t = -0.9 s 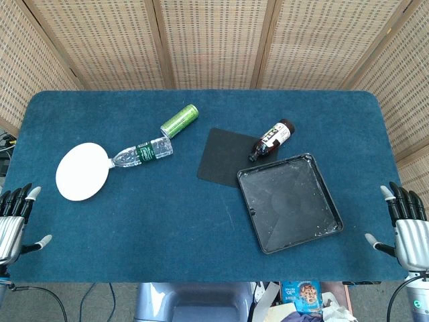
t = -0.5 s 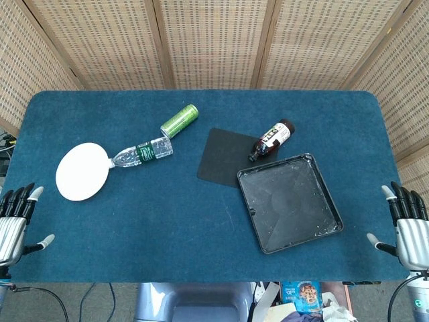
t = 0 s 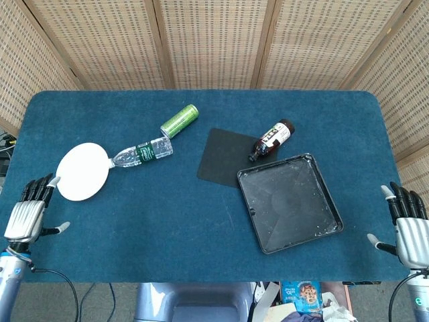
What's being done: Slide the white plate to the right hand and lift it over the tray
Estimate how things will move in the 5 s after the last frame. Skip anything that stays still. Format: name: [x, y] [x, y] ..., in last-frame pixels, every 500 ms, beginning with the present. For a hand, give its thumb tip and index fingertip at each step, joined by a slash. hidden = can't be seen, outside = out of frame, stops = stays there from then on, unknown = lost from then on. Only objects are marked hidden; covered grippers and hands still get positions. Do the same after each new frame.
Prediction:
white plate: [82, 172] [82, 172] [82, 172] [83, 172] [78, 162] [98, 158] [150, 176] [194, 201] [193, 214] [190, 219] [190, 219]
left robot hand: [68, 224]/[59, 178] [88, 208]/[80, 168] [92, 200]/[82, 163] [95, 197]/[89, 176] [78, 177]/[78, 171] [91, 175]/[92, 169] [138, 191]/[141, 186] [180, 215]/[183, 209] [167, 230]/[184, 198] [124, 223]/[140, 179] [64, 210]/[54, 160]
right robot hand: [369, 235]/[383, 187] [369, 234]/[384, 186] [373, 233]/[390, 184] [376, 230]/[396, 182] [368, 230]/[387, 182] [368, 230]/[388, 182] [372, 230]/[393, 182] [366, 231]/[386, 183] [369, 233]/[386, 185] [351, 238]/[354, 191] [294, 245]/[272, 207]

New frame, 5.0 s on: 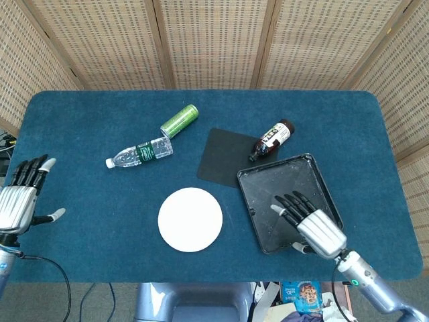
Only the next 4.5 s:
white plate: [190, 219] [190, 219] [190, 219] [189, 218] [185, 214] [184, 213] [184, 208] [228, 173] [284, 177] [288, 191]
left robot hand: [64, 210]/[54, 160] [50, 210]/[31, 160] [52, 209]/[35, 160] [51, 209]/[35, 160] [52, 209]/[34, 159] [51, 209]/[34, 160] [52, 210]/[35, 160] [56, 213]/[41, 163] [61, 216]/[47, 166] [61, 217]/[49, 168]
right robot hand: [294, 245]/[272, 207] [243, 256]/[214, 233] [223, 248]/[194, 235] [214, 242]/[189, 230] [204, 235]/[181, 221] [200, 230]/[187, 221] [199, 222]/[189, 213] [245, 191]/[237, 180] [300, 195]/[294, 185] [309, 211]/[297, 187]

